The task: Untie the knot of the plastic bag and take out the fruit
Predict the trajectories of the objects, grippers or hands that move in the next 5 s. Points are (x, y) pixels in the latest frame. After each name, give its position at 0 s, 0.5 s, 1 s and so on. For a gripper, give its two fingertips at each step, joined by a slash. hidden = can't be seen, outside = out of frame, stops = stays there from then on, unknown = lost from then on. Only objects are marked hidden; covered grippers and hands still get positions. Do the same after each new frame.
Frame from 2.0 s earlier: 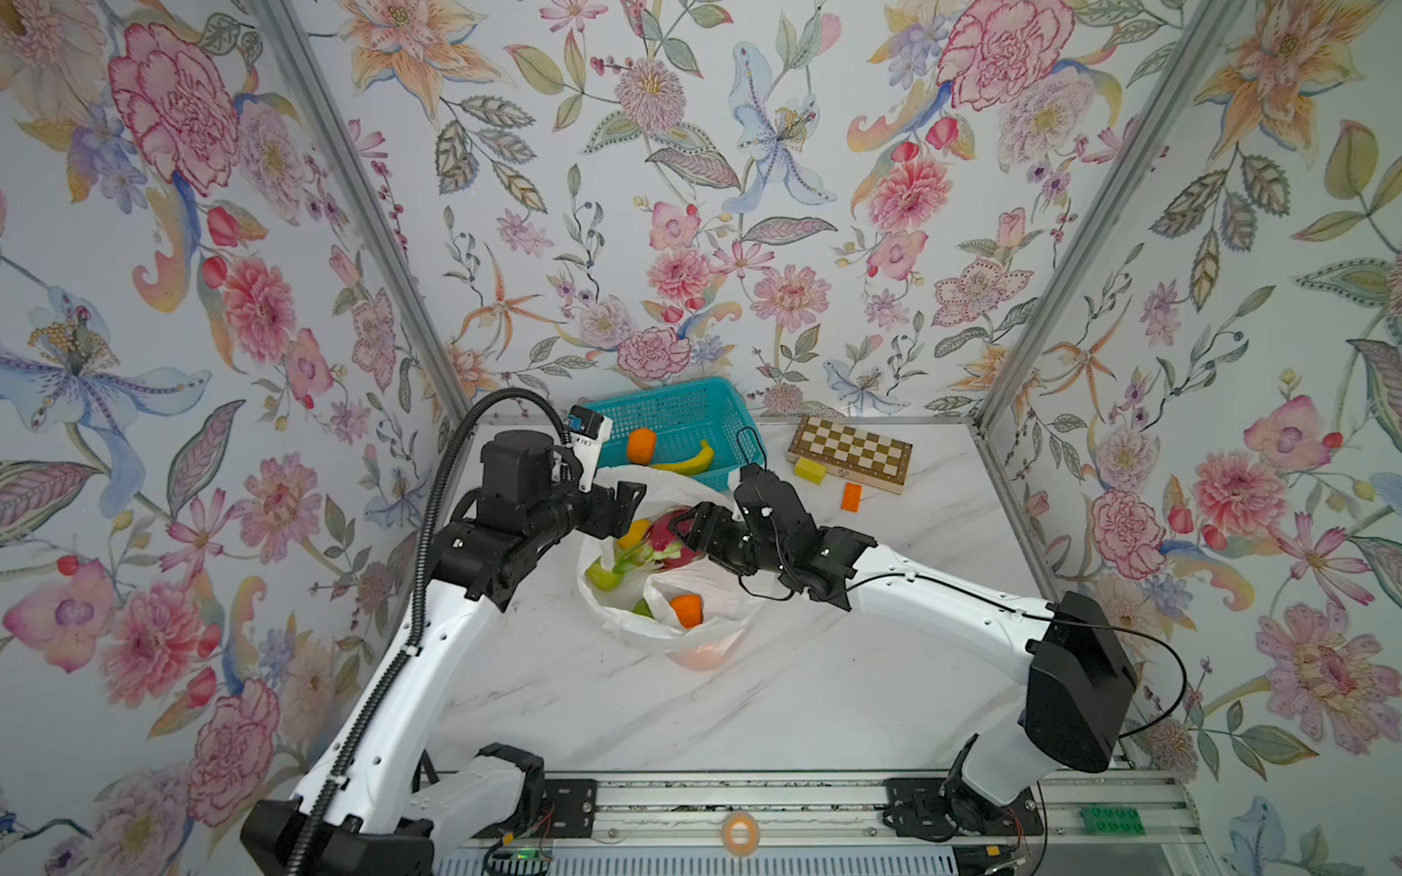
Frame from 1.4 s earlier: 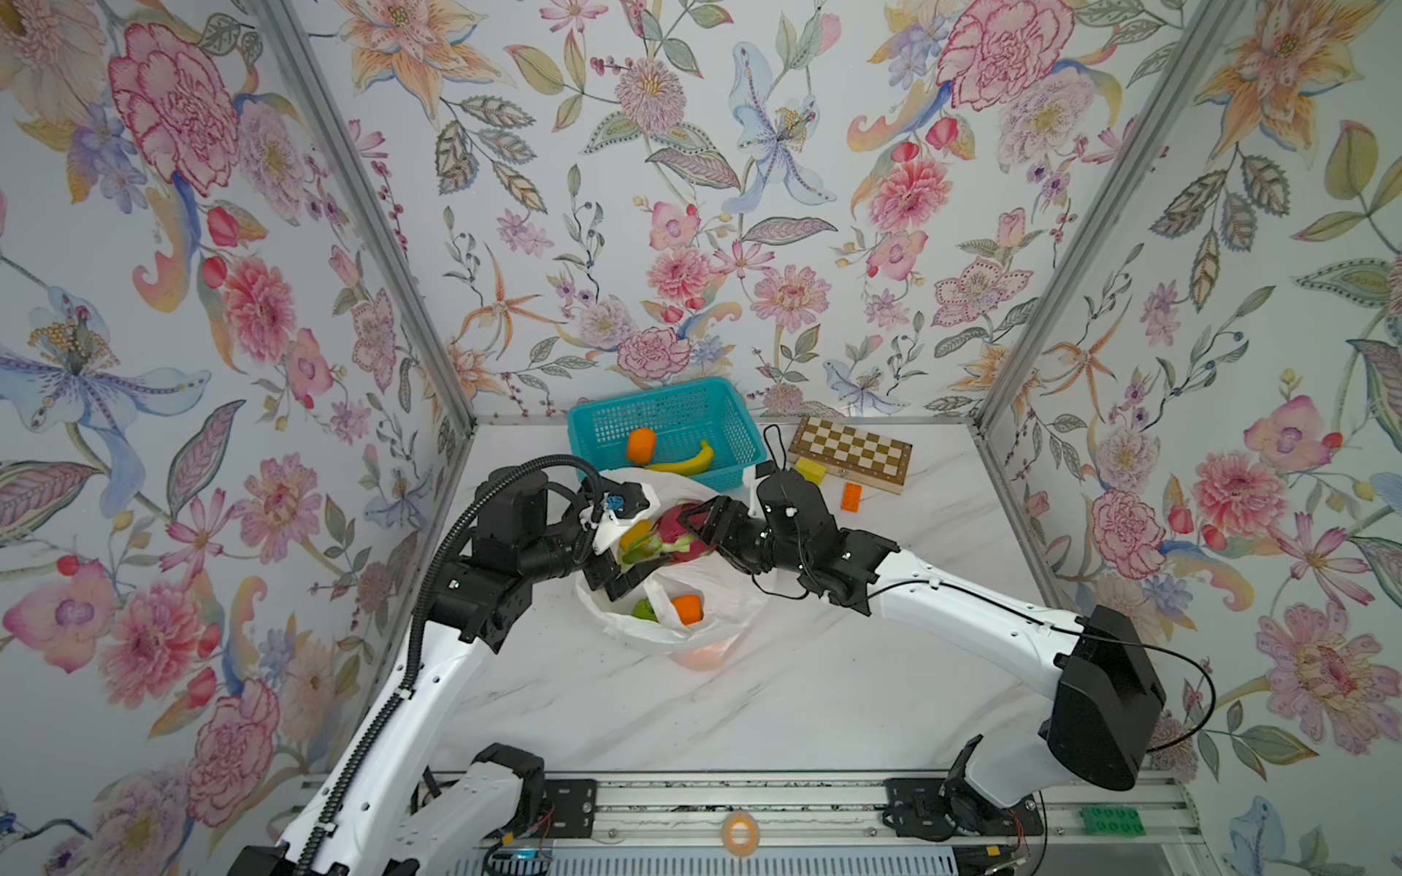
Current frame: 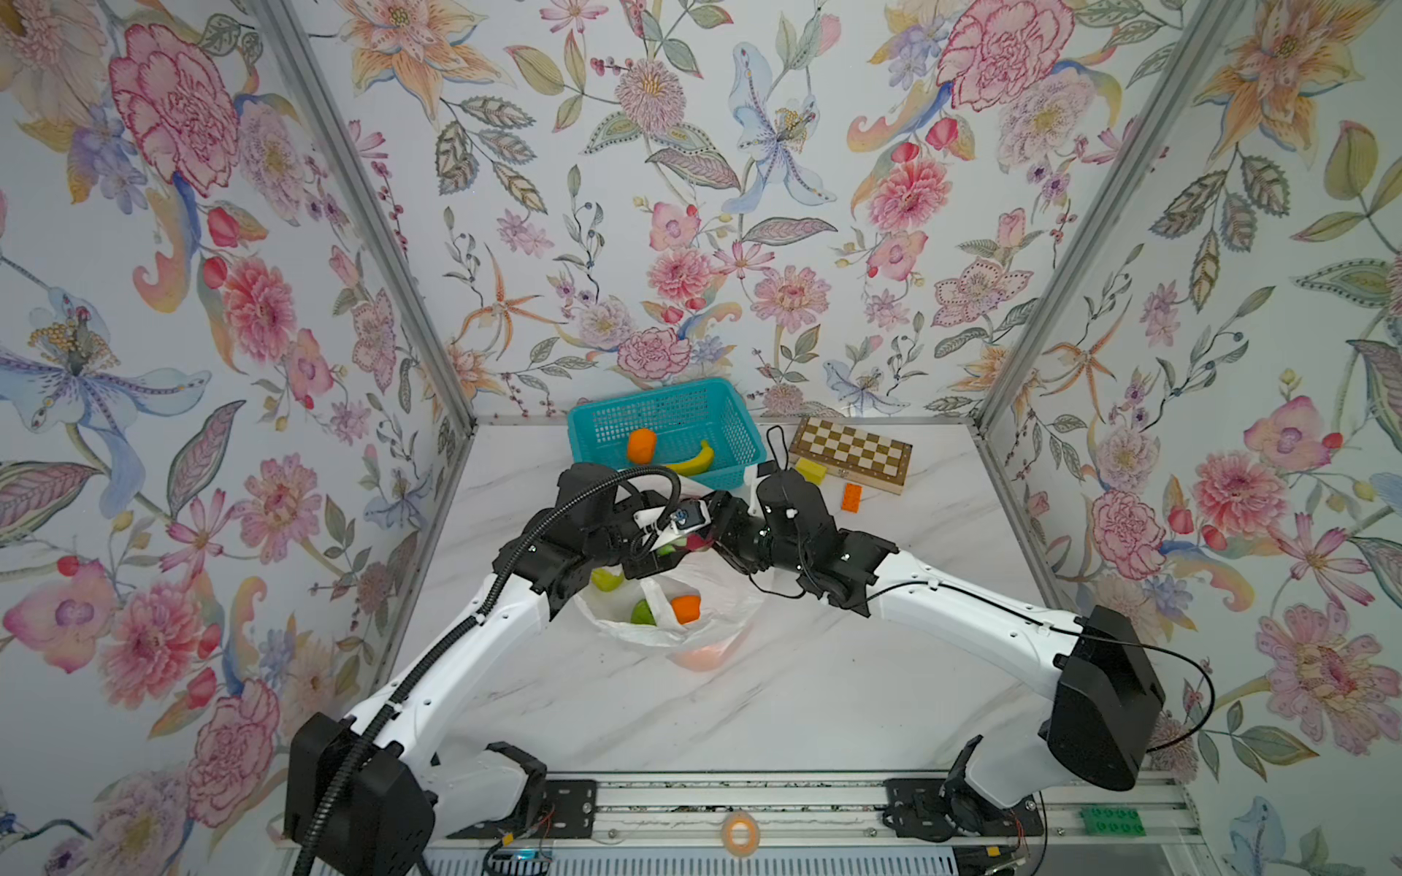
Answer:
pink dragon fruit: (681, 532) (681, 534) (686, 447) (686, 385) (688, 396) (681, 427) (676, 431) stops
robot's left gripper: (678, 508)/(689, 548) (670, 521)/(684, 564) (661, 432)/(693, 462) (664, 389)/(698, 396) (673, 396)/(702, 392) (671, 431)/(694, 421) (660, 438)/(694, 421) (616, 407)/(661, 394) (580, 415)/(632, 405) (561, 515)/(614, 506) (573, 559)/(621, 552)
robot's right gripper: (678, 512)/(705, 537) (709, 499)/(738, 535) (752, 473)/(774, 513) (782, 463)/(801, 507) (816, 461)/(833, 507) (822, 459)/(839, 506) (821, 445)/(838, 492) (815, 443)/(831, 490) (774, 441)/(795, 482) (696, 488)/(729, 500) (663, 594)/(690, 575)

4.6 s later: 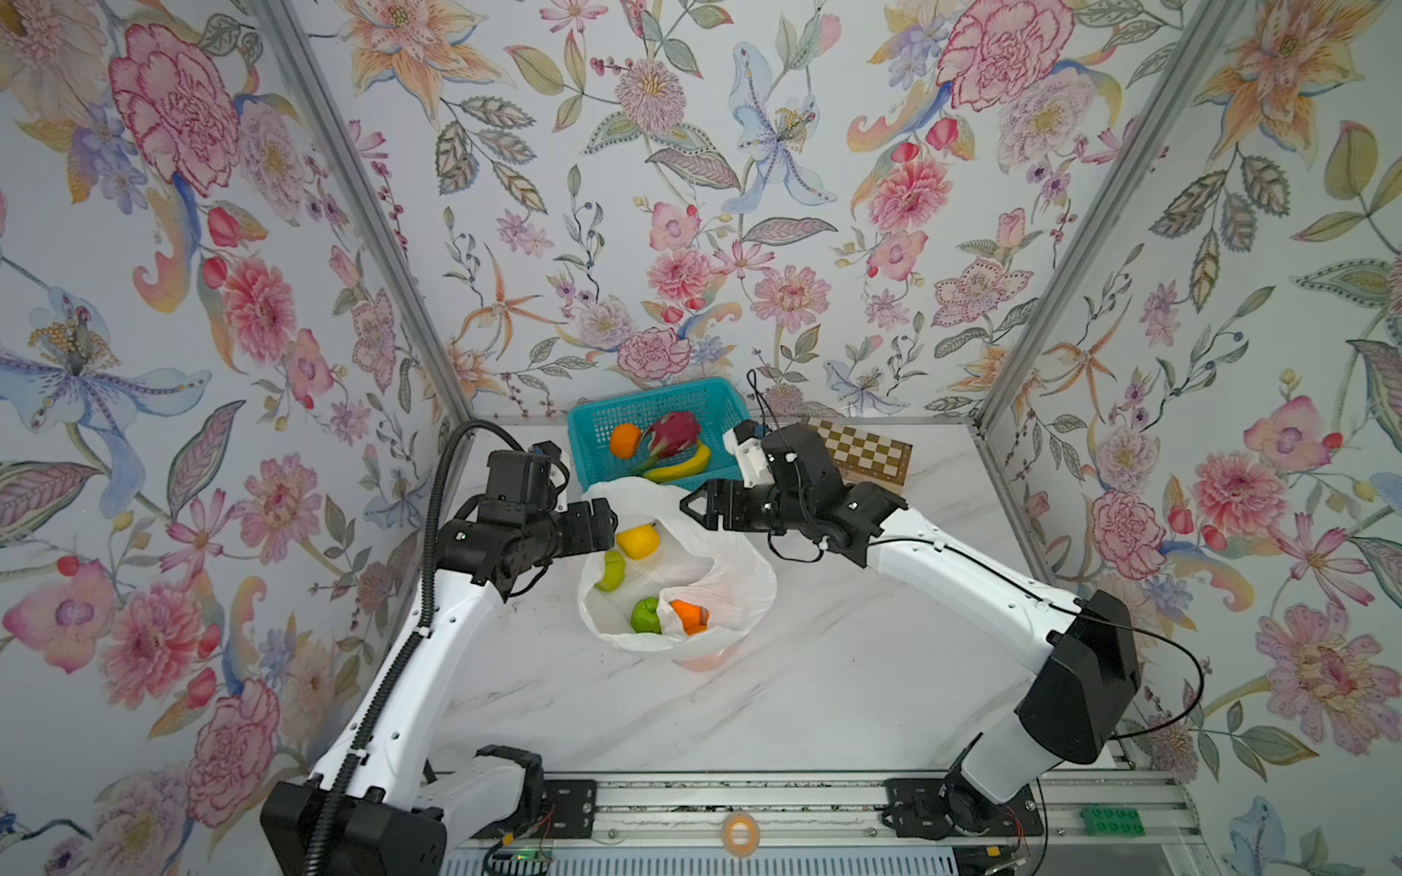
white plastic bag: (677, 576) (678, 587) (681, 610) (694, 611) stops
orange fruit: (688, 618) (692, 617) (700, 616) (699, 609) (699, 603) (698, 599) (697, 596) (693, 590) (689, 582) (689, 571) (708, 545)
yellow lemon: (637, 539) (641, 547) (650, 565) (655, 558) stops
green pear: (609, 572) (617, 575) (635, 582) stops
robot's left gripper: (563, 529)/(615, 520) (583, 572)/(627, 564) (598, 602)/(638, 596) (600, 593)/(638, 586) (599, 590)/(638, 583) (601, 588)/(640, 581) (599, 582)/(639, 576) (582, 563)/(629, 560) (600, 527)/(646, 544) (623, 525)/(662, 560) (661, 512)/(691, 561)
robot's right gripper: (681, 505)/(715, 507) (678, 614)/(705, 595) (725, 678)/(755, 653) (670, 618)/(707, 591) (665, 599)/(697, 590) (682, 607)/(715, 599) (686, 607)/(708, 602) (684, 598)/(705, 594) (675, 571)/(696, 567) (679, 558)/(699, 557) (705, 532)/(722, 536)

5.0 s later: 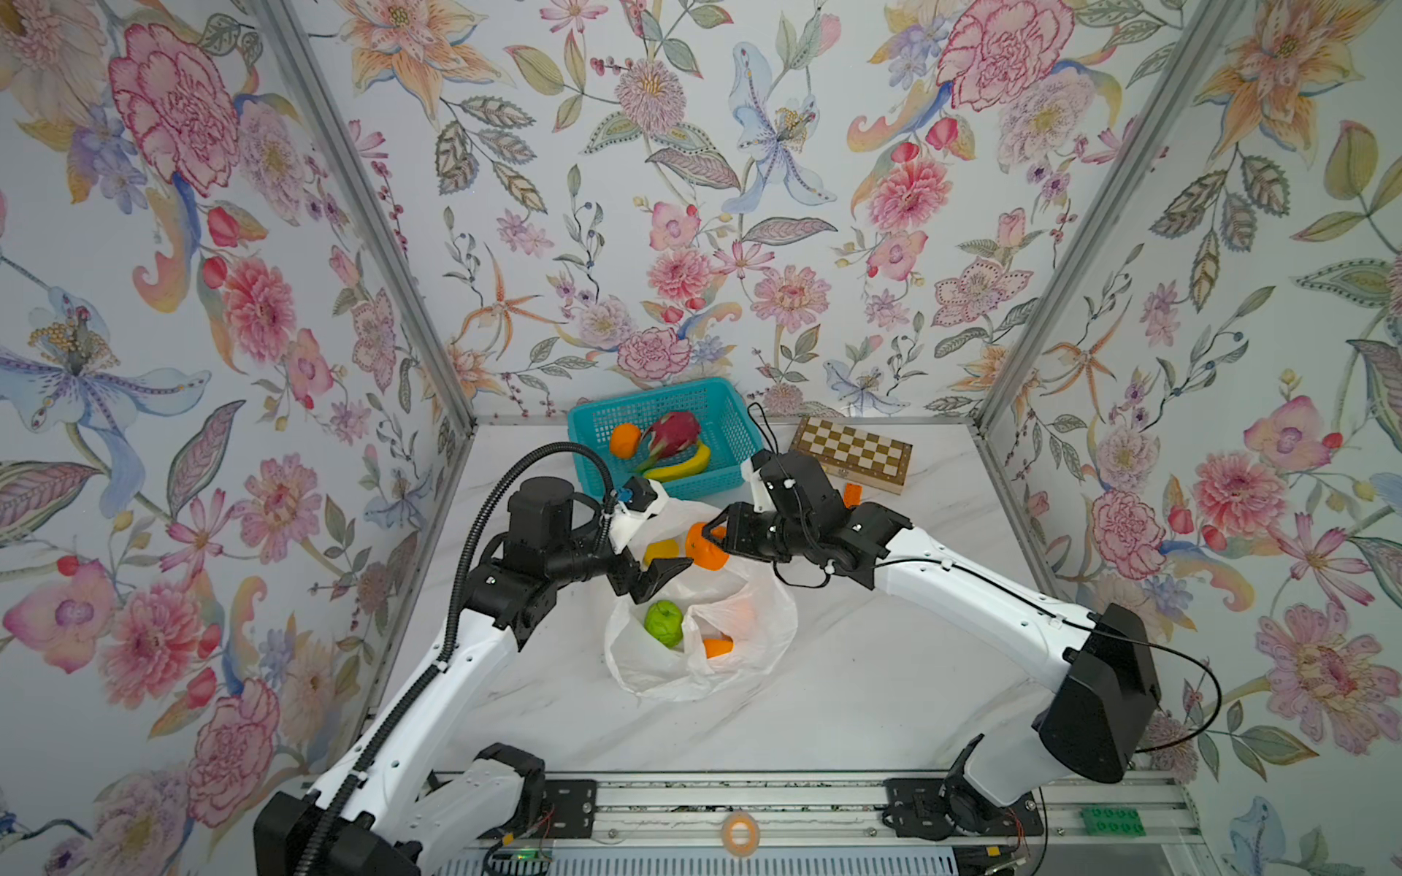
orange fruit: (708, 545) (704, 535) (700, 525) (697, 511) (687, 462) (659, 437) (638, 456) (628, 471) stops
robot's left gripper: (661, 512)/(691, 561) (686, 500)/(711, 553) (683, 490)/(713, 544) (694, 503)/(712, 540) (672, 442)/(701, 466) (633, 428)/(667, 437) (614, 440)/(646, 444) (608, 468)/(638, 470) (599, 465)/(645, 469) (588, 419)/(639, 421) (578, 448)/(635, 459)
robot's right gripper: (705, 532)/(722, 536) (701, 505)/(715, 510) (700, 510)/(714, 515) (701, 510)/(715, 515) (719, 469)/(752, 484) (741, 439)/(777, 459) (752, 440)/(789, 462) (764, 439)/(801, 463) (768, 439)/(804, 463) (758, 451)/(797, 471) (698, 511)/(741, 506)

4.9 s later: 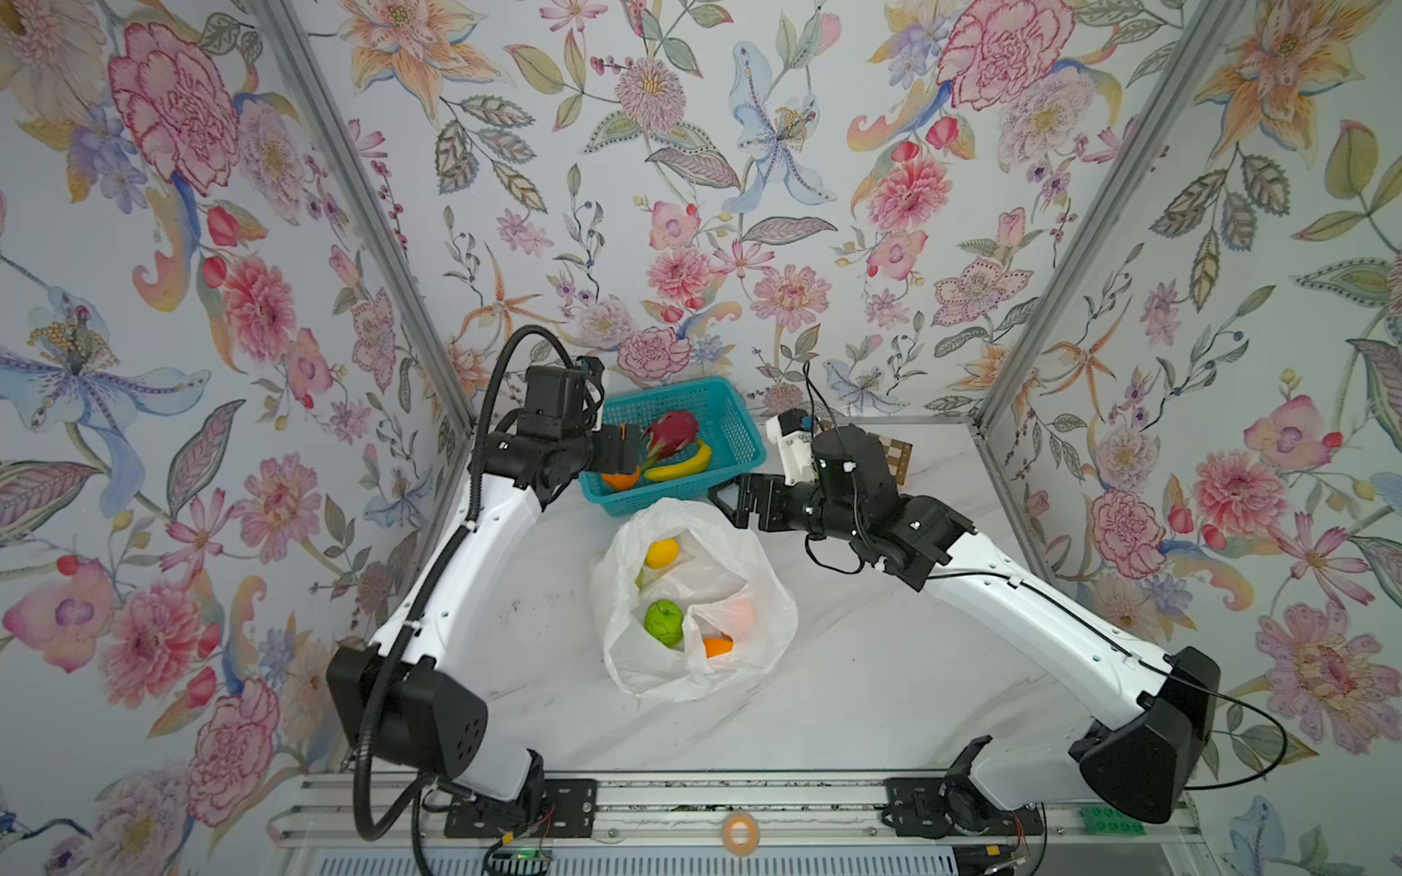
green apple: (664, 622) (664, 622) (664, 622) (664, 624) (664, 624) (670, 608) (679, 582) (693, 521) (696, 482) (692, 460) (698, 434)
robot's left gripper: (582, 435)/(638, 442) (583, 492)/(634, 524) (586, 562)/(623, 621) (583, 580)/(612, 645) (585, 578)/(614, 644) (597, 563)/(625, 632) (623, 533)/(650, 604) (637, 496)/(666, 562) (663, 439)/(689, 502) (689, 429)/(703, 483) (694, 421)/(707, 457)
robot's right gripper: (710, 494)/(754, 494) (666, 591)/(703, 574) (644, 610)/(680, 594) (642, 627)/(675, 607) (646, 625)/(671, 610) (654, 600)/(679, 587) (668, 575)/(693, 569) (691, 507)/(714, 509) (689, 462)/(707, 469) (692, 447)/(709, 455) (696, 431)/(726, 444)

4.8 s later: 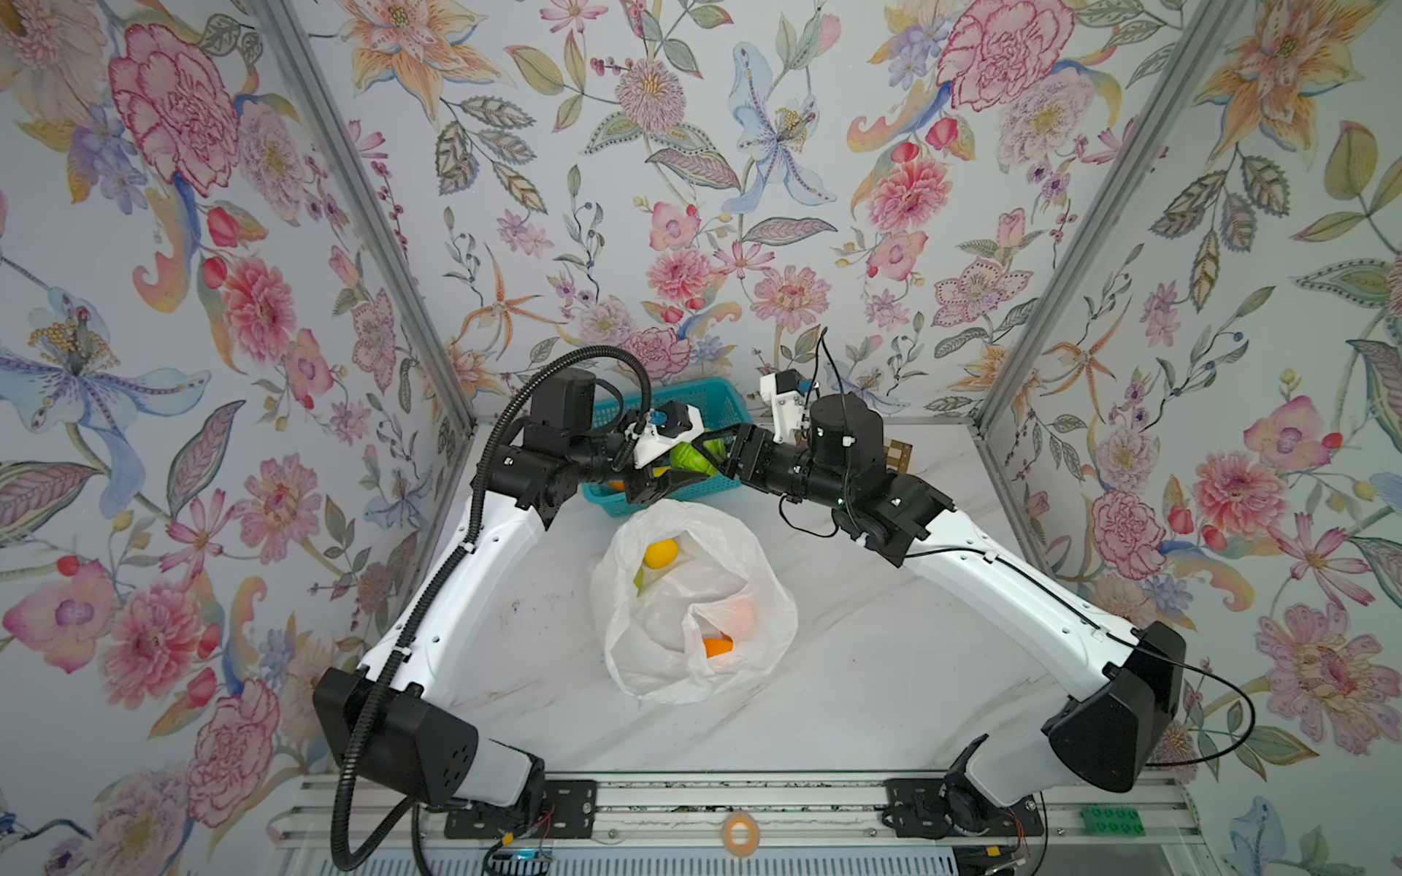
green apple: (697, 456) (701, 401) (704, 405) (708, 409) (715, 430) (723, 456) stops
robot's left gripper: (695, 435)/(704, 473) (690, 389)/(711, 415) (675, 388)/(702, 393) (686, 399)/(710, 390) (709, 433)/(730, 422) (714, 460)/(743, 448) (703, 457)/(741, 445) (663, 402)/(711, 399) (594, 470)/(648, 476) (592, 519)/(643, 529) (603, 537)/(633, 541)
robot's right gripper: (693, 441)/(715, 451) (730, 406)/(763, 421) (750, 415)/(786, 433) (778, 405)/(813, 426) (789, 403)/(822, 425) (788, 404)/(821, 425) (787, 409)/(820, 430) (757, 437)/(791, 447) (693, 544)/(724, 534) (660, 594)/(690, 582) (651, 572)/(682, 564)

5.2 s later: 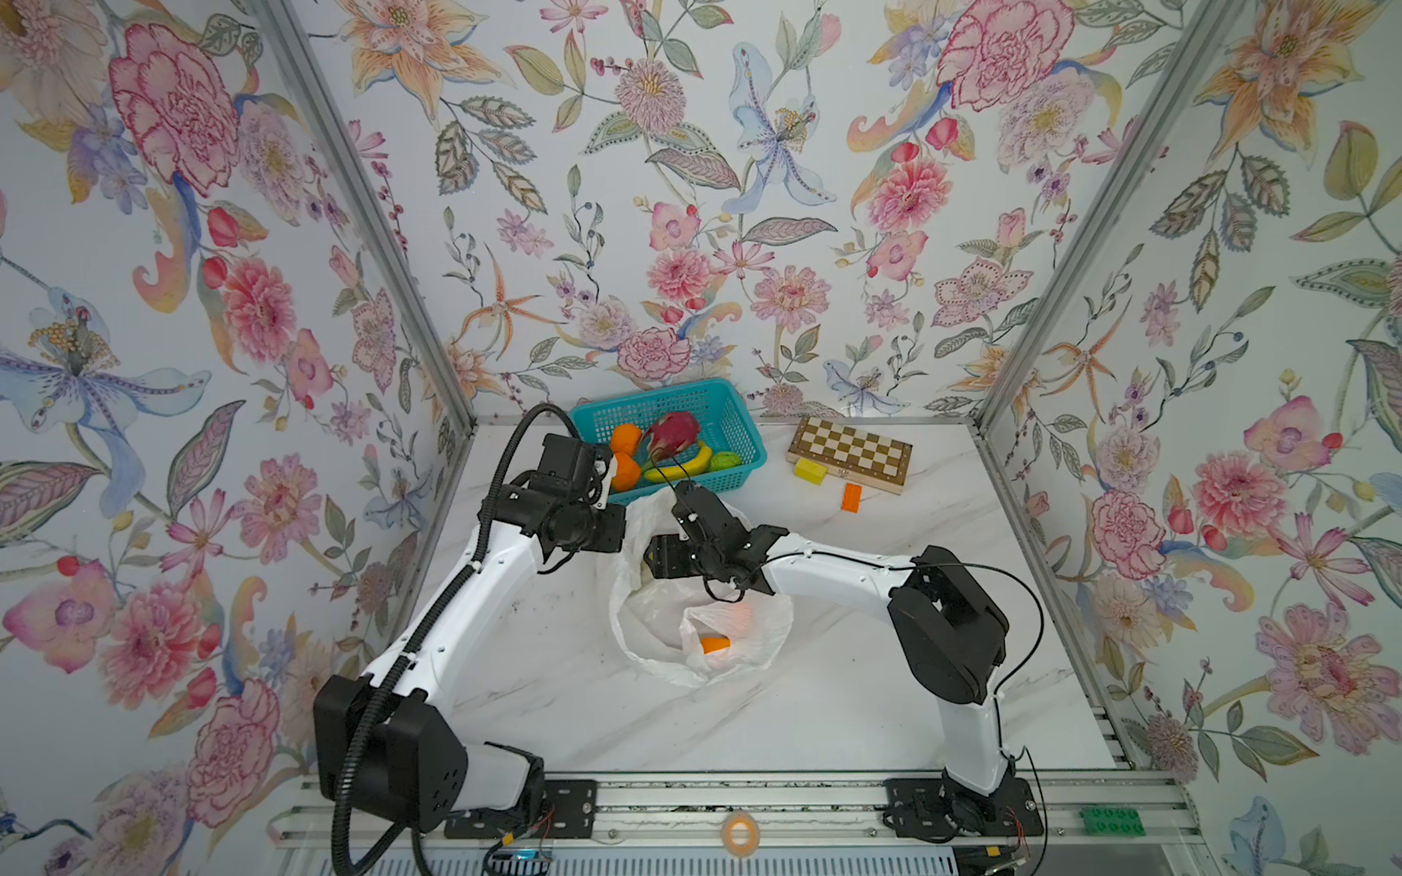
yellow lemon: (662, 554) (658, 548) (652, 544) hidden (660, 540) (667, 537) (688, 528) (717, 514) (726, 511) (729, 487) (727, 449)
robot's left gripper: (607, 530)/(622, 531) (614, 502)/(616, 503) (615, 507)/(616, 507) (615, 512)/(616, 512) (613, 508)/(622, 508) (620, 485)/(651, 495) (662, 475)/(685, 515) (693, 482)/(699, 533) (720, 486)/(720, 531) (726, 471)/(729, 511) (706, 422)/(723, 451)
robot's right gripper: (645, 556)/(678, 553) (647, 550)/(683, 551) (634, 535)/(677, 539) (637, 529)/(669, 535) (648, 541)/(679, 545) (650, 538)/(681, 540) (675, 524)/(703, 528) (706, 508)/(730, 515) (715, 505)/(736, 514) (724, 488)/(753, 502) (764, 460)/(795, 479)

